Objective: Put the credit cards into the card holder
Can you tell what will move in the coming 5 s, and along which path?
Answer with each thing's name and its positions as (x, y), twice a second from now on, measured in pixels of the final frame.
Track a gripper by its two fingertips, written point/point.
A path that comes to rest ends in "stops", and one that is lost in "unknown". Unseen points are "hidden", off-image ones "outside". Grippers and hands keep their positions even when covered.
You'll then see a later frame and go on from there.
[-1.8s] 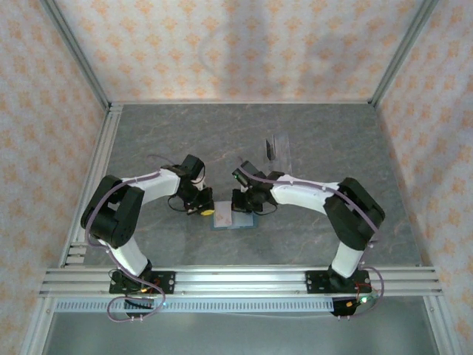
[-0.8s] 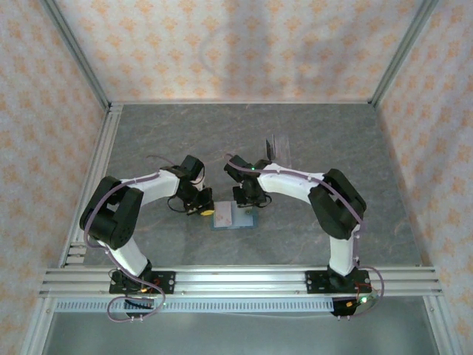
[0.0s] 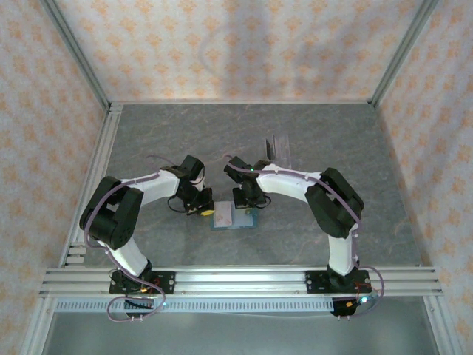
pale pink credit card: (223, 214) (223, 214) (223, 214) (224, 216) (224, 218) (223, 218) (224, 219) (224, 221) stops
robot's left gripper: (213, 212)/(213, 212) (213, 212)/(213, 212) (213, 212)/(213, 212) (215, 213)/(215, 213) (215, 214)/(215, 214) (215, 214)/(215, 214) (215, 214)/(215, 214) (214, 219)/(214, 219) (204, 220)/(204, 220) (216, 218)/(216, 218) (214, 223)/(214, 223)
robot's right gripper: (246, 205)/(246, 205) (245, 204)/(245, 204) (240, 201)/(240, 201) (229, 205)/(232, 205) (230, 217)/(239, 217) (234, 224)/(245, 227) (228, 220)/(238, 223) (219, 207)/(228, 210) (232, 199)/(242, 202) (239, 204)/(245, 205) (241, 212)/(247, 212)

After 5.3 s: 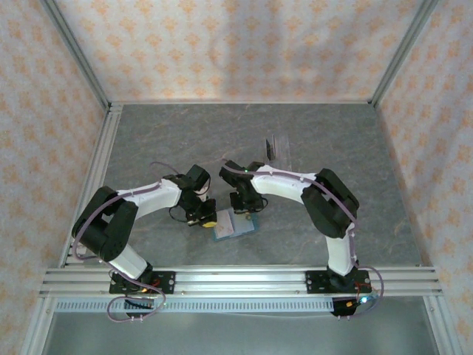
robot's left gripper: (215, 224)/(215, 224) (216, 224)/(216, 224) (217, 224)/(217, 224) (218, 223)/(218, 223) (218, 223)/(218, 223) (218, 223)/(218, 223) (218, 223)/(218, 223) (211, 219)/(211, 219) (197, 220)/(197, 219) (194, 220)/(200, 217) (194, 220)/(200, 216)
robot's right gripper: (243, 212)/(246, 212) (245, 211)/(245, 211) (236, 209)/(236, 209) (230, 222)/(240, 222) (227, 219)/(237, 220) (241, 218)/(242, 218) (238, 215)/(240, 215) (224, 217)/(229, 218) (214, 219)/(224, 221) (215, 211)/(227, 213) (225, 212)/(233, 213)

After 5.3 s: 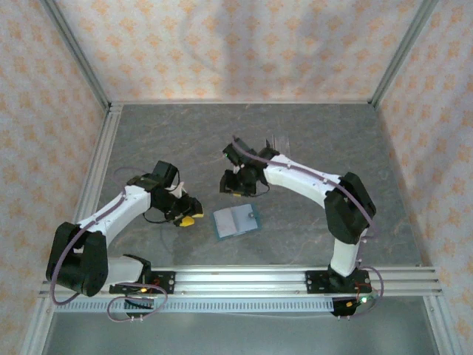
robot's left gripper: (194, 221)/(202, 216) (194, 218)/(206, 210) (195, 215)/(207, 207) stops
robot's right gripper: (224, 192)/(234, 193) (261, 132)/(271, 134) (271, 144)/(280, 144) (274, 146)/(277, 146) (275, 146)/(275, 146) (276, 147)/(276, 147) (277, 146)/(277, 146) (275, 140)/(281, 140) (271, 145)/(277, 145) (275, 147)/(276, 147) (277, 142)/(277, 142)

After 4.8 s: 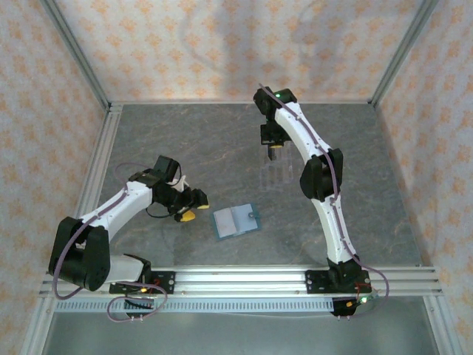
pale pink credit card: (275, 148) hidden hidden (253, 184) (238, 202) (236, 205) (235, 209) (233, 213) (232, 218) (229, 222) (227, 223)
robot's left gripper: (195, 215)/(208, 207) (198, 220)/(212, 213) (207, 219)/(222, 215) (209, 222)/(222, 220) (209, 222)/(219, 221) (209, 222)/(219, 221) (209, 223)/(219, 221) (209, 223)/(219, 221) (209, 223)/(219, 221) (209, 223)/(219, 222) (211, 214)/(216, 213)
robot's right gripper: (276, 146)/(277, 146) (278, 134)/(278, 134) (273, 142)/(273, 142) (258, 188)/(258, 188) (244, 204)/(244, 204) (243, 208)/(243, 208) (241, 209)/(241, 209) (244, 218)/(244, 218) (243, 219)/(243, 219) (237, 225)/(237, 225) (235, 225)/(236, 225)

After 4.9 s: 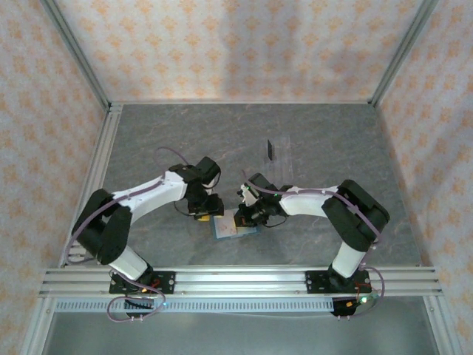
robot's left gripper: (209, 217)/(219, 216) (213, 221)/(213, 221) (213, 223)/(213, 223) (213, 223)/(213, 223) (213, 223)/(213, 223) (213, 223)/(213, 223) (213, 223)/(213, 223) (213, 223)/(213, 223) (213, 223)/(213, 223) (209, 224)/(209, 224) (196, 216)/(199, 215)
robot's right gripper: (236, 225)/(236, 225) (235, 224)/(235, 224) (232, 225)/(233, 225) (230, 214)/(238, 213) (242, 209)/(249, 207) (246, 214)/(253, 212) (248, 214)/(248, 214) (248, 211)/(249, 211) (237, 212)/(238, 212) (219, 215)/(226, 215) (205, 214)/(218, 215)

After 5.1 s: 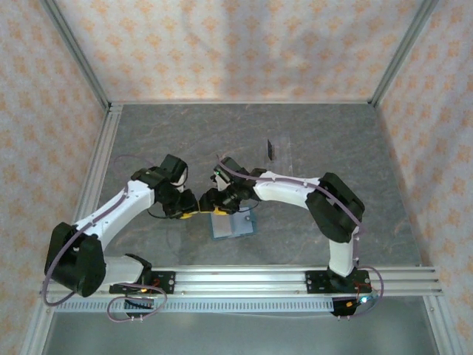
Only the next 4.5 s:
robot's right gripper: (202, 211)/(214, 213) (211, 164)/(224, 167) (254, 142)/(269, 141) (263, 149)/(271, 147) (267, 150)/(271, 149) (269, 150)/(272, 149) (265, 149)/(271, 149) (263, 149)/(269, 149) (266, 151)/(268, 150) (268, 150)/(268, 150)

